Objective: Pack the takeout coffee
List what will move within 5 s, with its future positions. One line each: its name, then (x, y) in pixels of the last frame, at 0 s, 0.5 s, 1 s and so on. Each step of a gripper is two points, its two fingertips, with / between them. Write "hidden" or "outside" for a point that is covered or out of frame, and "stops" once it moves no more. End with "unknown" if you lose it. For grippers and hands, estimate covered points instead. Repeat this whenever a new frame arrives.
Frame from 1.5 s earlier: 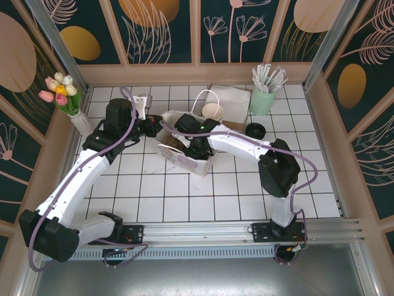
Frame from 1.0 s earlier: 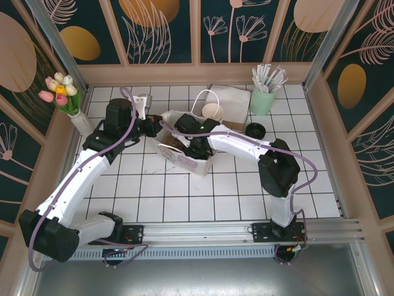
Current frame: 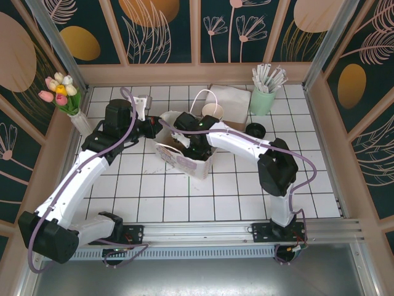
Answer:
robot's left gripper: (162, 121)/(163, 121) (162, 121)/(162, 121) (161, 121)/(161, 121) (160, 122)/(160, 122) (159, 121)/(159, 121) (158, 121)/(158, 121) (154, 121)/(154, 121) (152, 122)/(152, 121) (152, 122)/(152, 121) (156, 127)/(160, 126) (160, 127)/(166, 124)
robot's right gripper: (188, 164)/(199, 151) (186, 164)/(198, 150) (183, 163)/(196, 147) (181, 160)/(194, 143) (180, 158)/(193, 140) (180, 153)/(193, 133) (174, 136)/(189, 115) (183, 120)/(205, 112) (202, 138)/(217, 143) (209, 125)/(210, 125) (215, 123)/(217, 123)

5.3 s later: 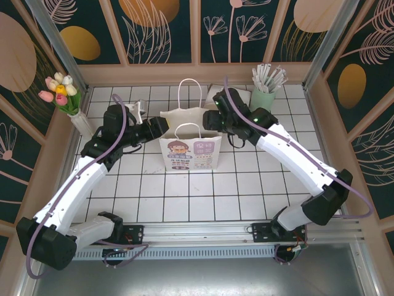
paper-wrapped straw: (272, 91) hidden hidden hidden (272, 91) (272, 91) (272, 91) (271, 92) (240, 98) (202, 106) (188, 121)
robot's left gripper: (162, 127)/(169, 124) (168, 136)/(176, 132) (143, 124)/(160, 117) (131, 124)/(150, 114) (131, 124)/(150, 114) (132, 125)/(151, 115) (133, 125)/(152, 115) (129, 125)/(148, 114) (127, 135)/(143, 121) (136, 143)/(151, 130) (142, 147)/(157, 135)
robot's right gripper: (209, 119)/(223, 120) (237, 88)/(262, 91) (268, 85)/(288, 92) (279, 77)/(289, 82) (285, 80)/(292, 84) (286, 77)/(290, 80) (287, 79)/(287, 79) (293, 73)/(293, 74) (284, 63)/(284, 63) (229, 92)/(229, 92) (200, 109)/(200, 109)

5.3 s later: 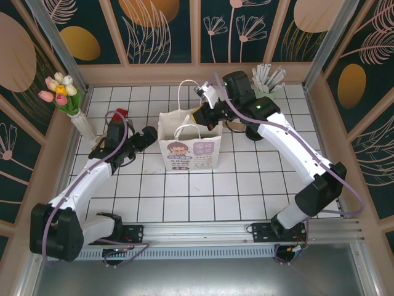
paper-wrapped straw: (183, 126) (181, 135) (182, 136) (188, 136) (195, 136) stops
robot's left gripper: (140, 146)/(155, 134) (128, 145)/(142, 131) (134, 148)/(147, 134) (134, 147)/(147, 132) (130, 143)/(142, 127) (129, 141)/(141, 125) (132, 141)/(144, 125) (131, 144)/(142, 128) stops
robot's right gripper: (191, 117)/(192, 116) (184, 127)/(184, 126) (185, 129)/(185, 128) (187, 130)/(192, 124) (192, 116)/(210, 100) (246, 105)/(267, 110) (238, 109)/(253, 114) (237, 107)/(249, 112) stops

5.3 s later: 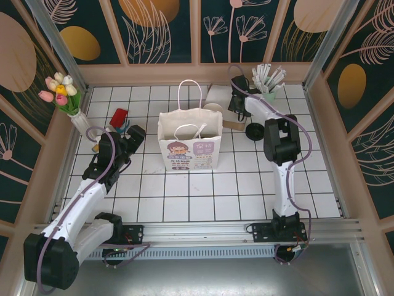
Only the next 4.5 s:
white napkin: (228, 104) (228, 104) (228, 102) (230, 91) (228, 78) (220, 65) (192, 87) (182, 105) (184, 113) (187, 114)
robot's left gripper: (130, 146)/(140, 130) (130, 146)/(140, 131) (129, 146)/(140, 131) (127, 145)/(138, 130) (122, 125)/(137, 115) (131, 103)/(149, 100) (131, 117)/(150, 112) stops
robot's right gripper: (235, 108)/(245, 111) (236, 108)/(240, 110) (238, 103)/(238, 103) (238, 90)/(238, 90) (247, 74)/(248, 74) (249, 66)/(249, 66) (208, 82)/(208, 82) (197, 98)/(197, 98) (196, 111)/(196, 111) (206, 110)/(207, 110)

